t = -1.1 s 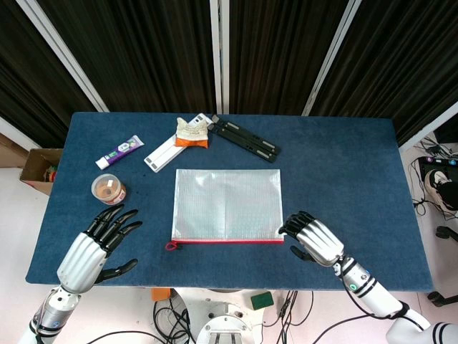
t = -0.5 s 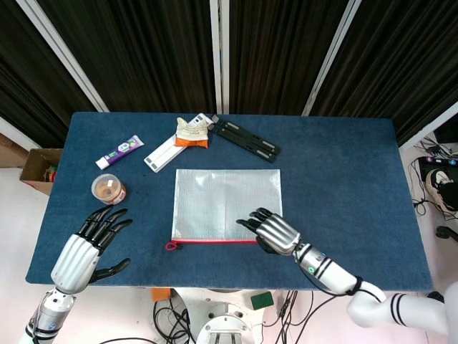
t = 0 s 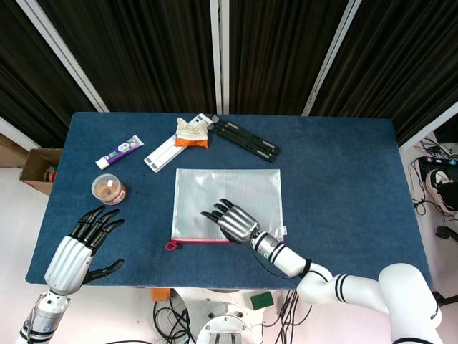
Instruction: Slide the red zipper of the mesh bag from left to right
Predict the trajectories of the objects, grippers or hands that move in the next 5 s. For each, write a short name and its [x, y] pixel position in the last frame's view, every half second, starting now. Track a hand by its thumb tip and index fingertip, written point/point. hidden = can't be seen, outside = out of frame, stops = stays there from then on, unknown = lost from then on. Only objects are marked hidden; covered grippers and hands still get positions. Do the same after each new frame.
clear mesh bag with red zipper: [228, 206] [249, 202] [255, 203] stops
left robot hand: [123, 261]/[124, 221] [124, 261]/[126, 221] [122, 260]/[122, 221] [115, 262]/[113, 223] [113, 262]/[111, 224] [112, 263]/[110, 224] [113, 264]/[112, 224] [132, 254]/[134, 214] [176, 244]/[182, 216] [198, 243]/[200, 216] [205, 239]/[204, 214]
right robot hand: [221, 229]/[201, 213] [251, 222]/[231, 202] [236, 236]/[211, 216] [191, 243]/[185, 235] [186, 246]/[183, 236] [185, 248]/[180, 240] [186, 249]/[180, 242] [198, 246]/[192, 238] [198, 242]/[192, 234] [197, 235]/[192, 227] [197, 233]/[192, 225]

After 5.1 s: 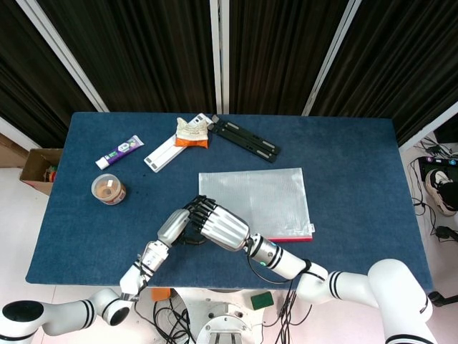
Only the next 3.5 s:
clear mesh bag with red zipper: [253, 206] [252, 206] [245, 208] [245, 206] [242, 201] [241, 198] [241, 201] [239, 204]
left robot hand: [206, 239]/[205, 214] [205, 232]/[205, 219] [203, 224]/[202, 219] [201, 216]/[200, 210] [192, 210]/[190, 205] [187, 209]/[187, 204] [186, 219]/[189, 197] [125, 221]/[125, 184]
right robot hand: [198, 232]/[192, 225] [210, 235]/[205, 228] [224, 239]/[220, 230] [226, 239]/[221, 232] [265, 241]/[261, 233] [305, 240]/[302, 231] [323, 241]/[313, 215] [362, 230]/[361, 189]

